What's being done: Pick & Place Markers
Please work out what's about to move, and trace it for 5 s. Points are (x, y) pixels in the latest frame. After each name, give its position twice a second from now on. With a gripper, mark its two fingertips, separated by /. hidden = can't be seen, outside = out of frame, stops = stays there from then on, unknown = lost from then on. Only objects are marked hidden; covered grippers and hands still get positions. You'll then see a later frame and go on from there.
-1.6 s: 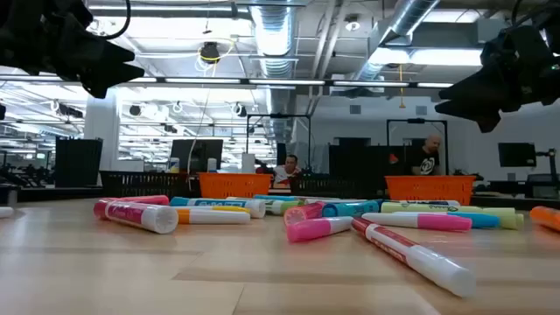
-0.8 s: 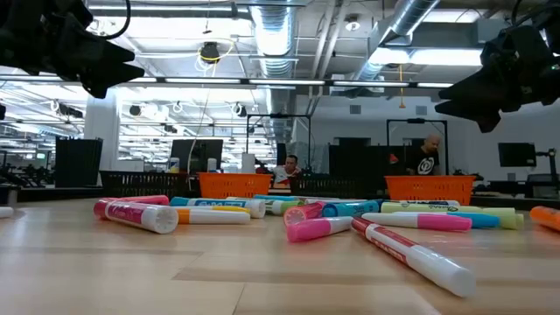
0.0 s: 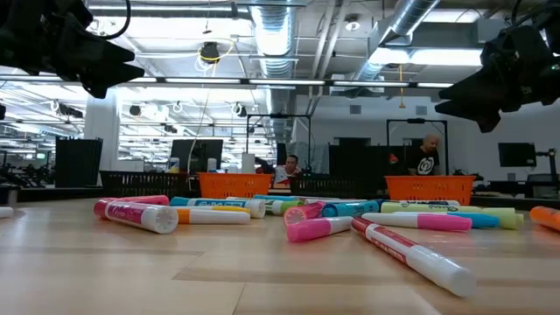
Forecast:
robot's left gripper: (145, 73)/(135, 59) (145, 73)/(135, 59) (145, 69)/(136, 54) (146, 62)/(137, 46) (147, 56)/(137, 39) (155, 54)/(147, 29) (204, 74)/(203, 50) (231, 77)/(238, 46) (232, 82)/(246, 56) (177, 143)/(202, 135) (121, 166)/(153, 161)
robot's right gripper: (438, 101)/(435, 112) (438, 101)/(435, 112) (436, 89)/(433, 103) (435, 79)/(431, 94) (436, 70)/(431, 86) (436, 71)/(431, 86) (436, 71)/(431, 86) (435, 72)/(431, 86) stops

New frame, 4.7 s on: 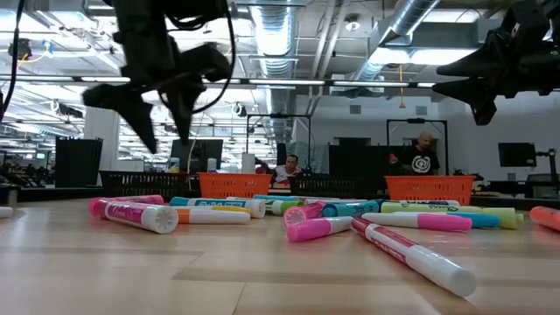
pink highlighter: (127, 204) (125, 204) (122, 204) (121, 205) (121, 205) (122, 205) (123, 205) (124, 205) (120, 189) (128, 129) (148, 58)
robot's left gripper: (156, 152)/(184, 145) (119, 171)/(151, 168) (111, 204)/(143, 205) (104, 210)/(136, 215) (117, 205)/(146, 209) (122, 204)/(151, 207) (123, 209)/(145, 211) (124, 215)/(141, 216) (126, 211)/(136, 212) (147, 136)/(153, 133) (169, 67)/(172, 58)

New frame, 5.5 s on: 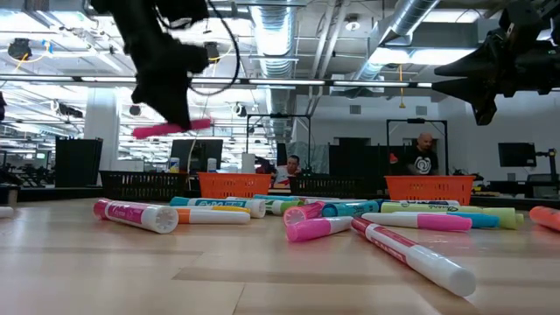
pink highlighter: (172, 128) (157, 143) (155, 157) (152, 172) (149, 186) (148, 189) stops
robot's left gripper: (184, 132)/(187, 131) (165, 146)/(167, 147) (160, 165)/(161, 167) (157, 180)/(157, 182) (157, 182)/(157, 184) (160, 168)/(161, 171) (190, 100)/(194, 95) (214, 83)/(219, 69) (252, 108)/(264, 92) (268, 105)/(280, 89) (275, 91)/(287, 75)
robot's right gripper: (433, 76)/(431, 88) (433, 76)/(431, 87) (433, 74)/(431, 85) (433, 74)/(431, 85) (433, 74)/(431, 85) (433, 74)/(431, 85) (433, 74)/(431, 85) (433, 72)/(431, 84) (433, 72)/(431, 84) (433, 72)/(431, 84) (434, 63)/(431, 76)

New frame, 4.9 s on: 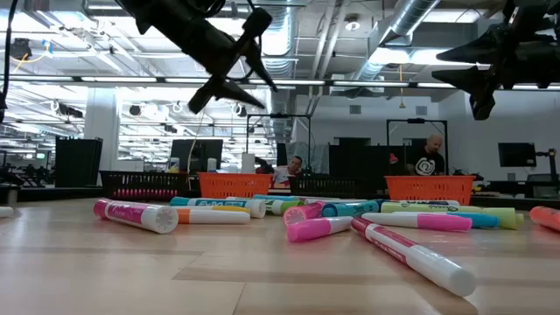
light blue highlighter: (276, 199) (276, 199) (276, 199) (276, 199) (276, 199) (276, 199) (276, 199) (276, 199) (276, 199) (266, 200) (257, 201)
robot's left gripper: (266, 105)/(279, 90) (305, 68)/(316, 52) (316, 109)/(328, 95) (326, 87)/(336, 71) (321, 68)/(328, 52) (305, 69)/(316, 57) (293, 143)/(307, 134) (276, 172)/(292, 166) (271, 183)/(286, 177) (264, 196)/(279, 191) (244, 204)/(261, 202)

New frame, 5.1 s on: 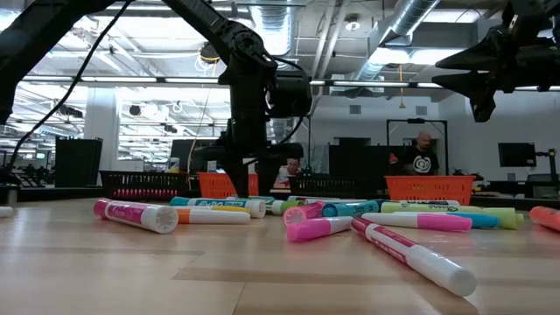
light blue highlighter: (255, 201) (256, 201) (256, 201) (256, 201) (254, 201) (249, 201) (255, 182) (263, 157) (266, 100) (257, 82) (223, 103)
robot's left gripper: (243, 205)/(260, 203) (243, 205)/(260, 203) (241, 206)/(258, 203) (237, 208)/(254, 205) (237, 208)/(254, 206) (243, 207)/(251, 205) (247, 196)/(255, 194) (258, 166)/(266, 163) (265, 106)/(274, 101) (263, 70)/(270, 64) (229, 101)/(238, 98)

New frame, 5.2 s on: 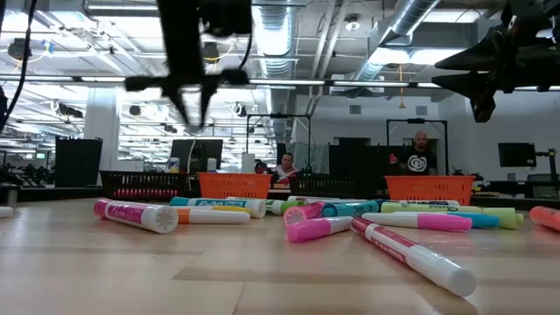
light blue highlighter: (195, 128) (170, 129) (160, 136) (154, 145) (148, 154) (148, 161) (149, 168) (149, 172) (150, 173) (149, 178) (149, 184)
robot's left gripper: (192, 132)/(201, 131) (161, 133)/(169, 134) (164, 132)/(169, 134) (143, 150)/(147, 152) (147, 157)/(150, 160) (146, 173)/(148, 176) (148, 175)/(150, 178) (150, 175)/(152, 178) (150, 177)/(152, 179) (150, 179)/(152, 181) (151, 173)/(158, 177)

